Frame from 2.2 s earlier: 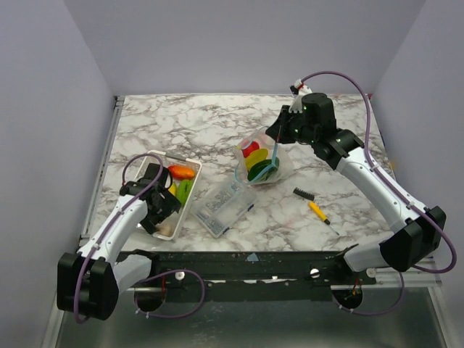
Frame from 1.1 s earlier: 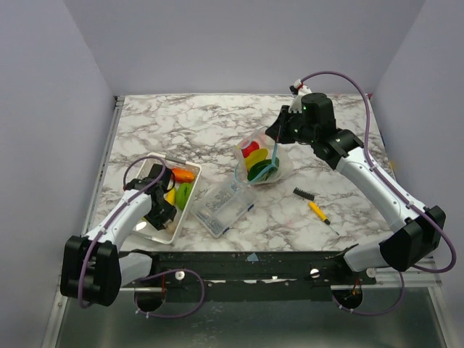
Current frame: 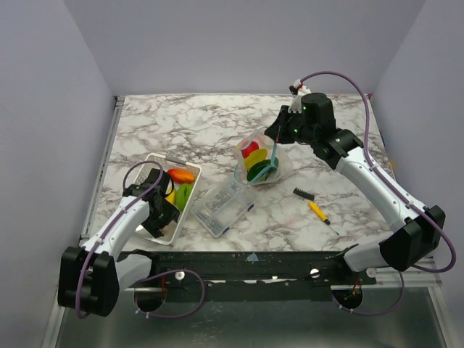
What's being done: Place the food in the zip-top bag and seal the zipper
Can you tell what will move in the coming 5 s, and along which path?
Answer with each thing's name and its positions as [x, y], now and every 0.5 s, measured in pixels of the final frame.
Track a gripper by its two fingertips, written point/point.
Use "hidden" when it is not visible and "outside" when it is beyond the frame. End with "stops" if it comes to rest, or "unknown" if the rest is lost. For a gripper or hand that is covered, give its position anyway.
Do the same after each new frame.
beige garlic bulb: [166, 228] [165, 228] [163, 228] hidden [224, 176] hidden hidden [265, 154] stops
robot's left gripper: [163, 234]/[174, 222] [157, 234]/[171, 219] [157, 230]/[164, 223] [181, 186]/[189, 180] [242, 164]/[248, 164] [255, 154]/[269, 154] [242, 152]/[260, 153] [192, 167]/[212, 164] [154, 196]/[173, 179] [144, 201]/[158, 181] [149, 194]/[157, 183]

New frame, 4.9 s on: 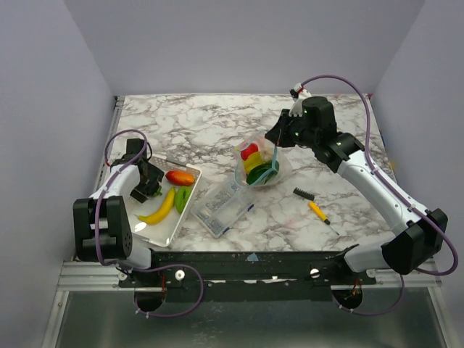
clear zip-top bag with blue zipper: [262, 159] [262, 159] [262, 159] [262, 159] [262, 159] [262, 157] [262, 157] [259, 155] [260, 149] stops
dark purple mangosteen with green cap: [153, 189] [163, 178] [199, 158] [243, 154] [260, 149] [263, 151] [264, 151] [266, 152] [267, 148] [260, 151] hidden
robot's left gripper: [147, 197]/[158, 182] [155, 183]/[164, 172] [200, 166]/[209, 164] [242, 159]/[251, 163] [244, 148]/[262, 151] [227, 162]/[240, 165] [238, 174]/[240, 174] [252, 151]/[252, 151] [253, 142]/[253, 141] [248, 141]/[249, 141] [249, 141]/[249, 141]
robot's right gripper: [266, 135]/[266, 135] [266, 135]/[266, 135] [266, 135]/[266, 135] [266, 135]/[266, 135] [266, 135]/[266, 135] [266, 131]/[266, 131] [266, 132]/[266, 132] [257, 141]/[257, 141] [261, 129]/[261, 129] [254, 138]/[255, 138] [244, 149]/[258, 142]

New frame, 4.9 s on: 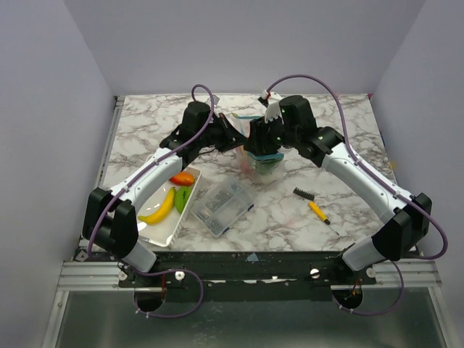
dark purple mangosteen with green cap: hidden hidden [269, 144] [269, 143] [271, 144] [270, 144] [269, 144] [267, 144] [260, 139] stops
robot's left gripper: [249, 141]/[249, 141] [249, 141]/[249, 141] [249, 141]/[249, 141] [240, 141]/[246, 137] [219, 138]/[227, 140] [228, 116]/[234, 128] [238, 119]/[238, 127] [232, 124]/[232, 124] [224, 132]/[224, 132] [228, 134]/[228, 134] [231, 138]/[231, 138]
robot's right gripper: [244, 147]/[256, 141] [259, 143]/[276, 135] [272, 162]/[281, 155] [279, 153]/[279, 153] [280, 152]/[280, 152] [279, 154]/[279, 154] [276, 155]/[276, 155] [278, 153]/[278, 153] [280, 141]/[291, 136] [244, 124]/[255, 113] [229, 131]/[232, 124]

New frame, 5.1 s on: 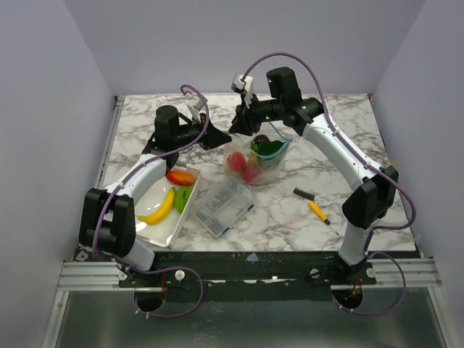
clear zip-top bag with blue zipper: [256, 154] [256, 155] [256, 156] [255, 156] [249, 154] [238, 148] [232, 146] [230, 145] [229, 144] [235, 140] [232, 138]
dark purple mangosteen with green cap: [260, 142] [260, 143] [261, 143] [261, 143] hidden hidden hidden hidden [232, 133] [231, 131] [226, 130]
robot's left gripper: [231, 138]/[231, 138] [232, 139]/[232, 139] [232, 139]/[232, 139] [229, 138]/[229, 138] [224, 133]/[224, 133] [205, 124]/[205, 124] [201, 120]/[201, 120] [199, 123]/[199, 123] [202, 123]/[202, 123] [210, 114]/[210, 114] [229, 99]/[229, 99]
robot's right gripper: [229, 131]/[231, 124] [226, 134]/[227, 130] [226, 132]/[226, 132] [233, 132]/[233, 132] [250, 134]/[250, 134] [265, 133]/[265, 133] [271, 138]/[271, 138] [254, 128]/[268, 118] [232, 112]/[242, 100] [234, 129]/[247, 120] [265, 117]/[284, 112]

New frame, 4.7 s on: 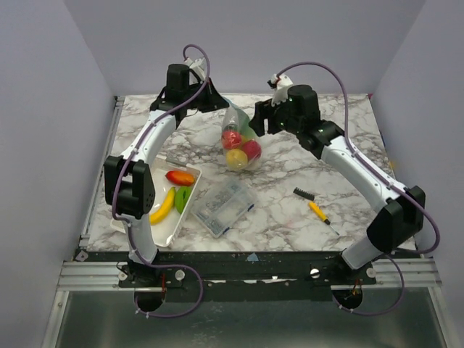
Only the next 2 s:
clear zip-top bag with blue zipper: [240, 137] [225, 139] [214, 141] stops
dark purple mangosteen with green cap: [232, 130] [221, 131] [212, 131] stops
robot's left gripper: [227, 103]/[227, 103] [225, 95]/[227, 94] [187, 91]/[207, 91] [181, 99]/[205, 108] [146, 117]/[175, 135]
robot's right gripper: [249, 123]/[265, 116] [271, 116]/[291, 111] [282, 123]/[303, 119] [314, 119]/[343, 119] [341, 125]/[369, 125]

